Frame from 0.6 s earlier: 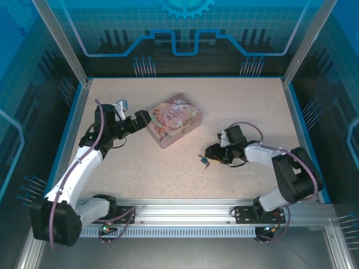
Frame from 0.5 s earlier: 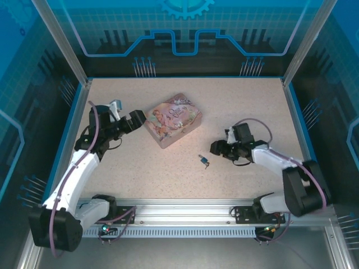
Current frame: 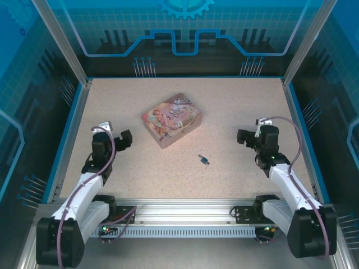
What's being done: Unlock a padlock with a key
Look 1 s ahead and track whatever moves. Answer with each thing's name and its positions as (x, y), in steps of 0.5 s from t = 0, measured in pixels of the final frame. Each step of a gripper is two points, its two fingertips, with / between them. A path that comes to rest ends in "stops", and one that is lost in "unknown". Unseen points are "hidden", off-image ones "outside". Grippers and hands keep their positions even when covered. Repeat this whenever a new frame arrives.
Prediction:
robot's left gripper: (103, 136)/(123, 131) (114, 128)/(133, 127) (116, 123)/(135, 123)
robot's right gripper: (244, 130)/(264, 134) (240, 129)/(259, 131) (233, 125)/(252, 124)

